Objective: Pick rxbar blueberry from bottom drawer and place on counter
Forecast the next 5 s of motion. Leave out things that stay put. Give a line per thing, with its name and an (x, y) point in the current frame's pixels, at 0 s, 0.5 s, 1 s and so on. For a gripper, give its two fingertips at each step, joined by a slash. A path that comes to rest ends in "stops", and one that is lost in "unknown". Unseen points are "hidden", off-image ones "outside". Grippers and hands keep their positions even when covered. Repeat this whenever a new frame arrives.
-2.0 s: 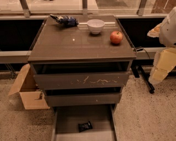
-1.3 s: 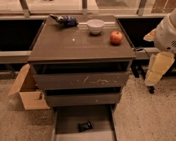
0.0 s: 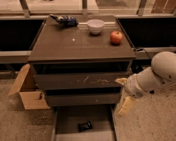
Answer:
robot gripper: (115, 81)/(120, 115) (114, 82)/(119, 116) (107, 89)/(113, 122) (101, 97)/(107, 129) (97, 103)/(104, 133) (93, 109)/(100, 137) (91, 111)/(98, 138) (89, 113)/(97, 138) (86, 114)/(93, 139) (85, 115)/(92, 138) (84, 115)/(91, 137)

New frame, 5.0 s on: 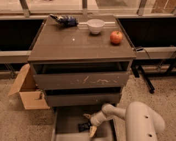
dark blue rxbar blueberry: (85, 127) (85, 127) (85, 127) (85, 126) (85, 125) (85, 124) (85, 122) (84, 123) (84, 124) (83, 122) (82, 122)
robot gripper: (84, 115)/(91, 137) (82, 115)/(89, 136) (82, 116)/(87, 136) (82, 118)/(85, 134) (81, 121)/(83, 129) (81, 120)/(83, 128) (81, 119)/(83, 127) (79, 120)/(82, 128) (79, 120)/(81, 129) (78, 119)/(81, 127) (76, 119)/(79, 128)

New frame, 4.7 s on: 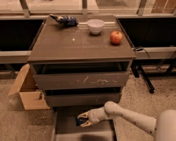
dark blue rxbar blueberry: (83, 121) (82, 123) (80, 121) (77, 116) (75, 110) (75, 109) (78, 104) (84, 97) (86, 84) (88, 67) (87, 58)
robot gripper: (78, 117)/(80, 126) (75, 120)/(79, 128) (73, 117)/(77, 126) (70, 112)/(75, 122) (67, 107)/(72, 117) (68, 105)/(73, 115) (70, 100)/(75, 111) (76, 92)/(81, 103) (77, 79)/(82, 91) (78, 62)/(83, 75) (79, 52)/(82, 65)

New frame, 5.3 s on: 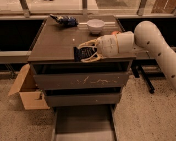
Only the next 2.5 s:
dark blue rxbar blueberry: (86, 53) (84, 40) (83, 39) (82, 41) (82, 44) (83, 47)
robot gripper: (78, 48)/(81, 61) (77, 34)/(79, 47) (77, 32)/(78, 44) (77, 34)/(77, 44) (79, 32)/(77, 46) (80, 29)/(78, 48)

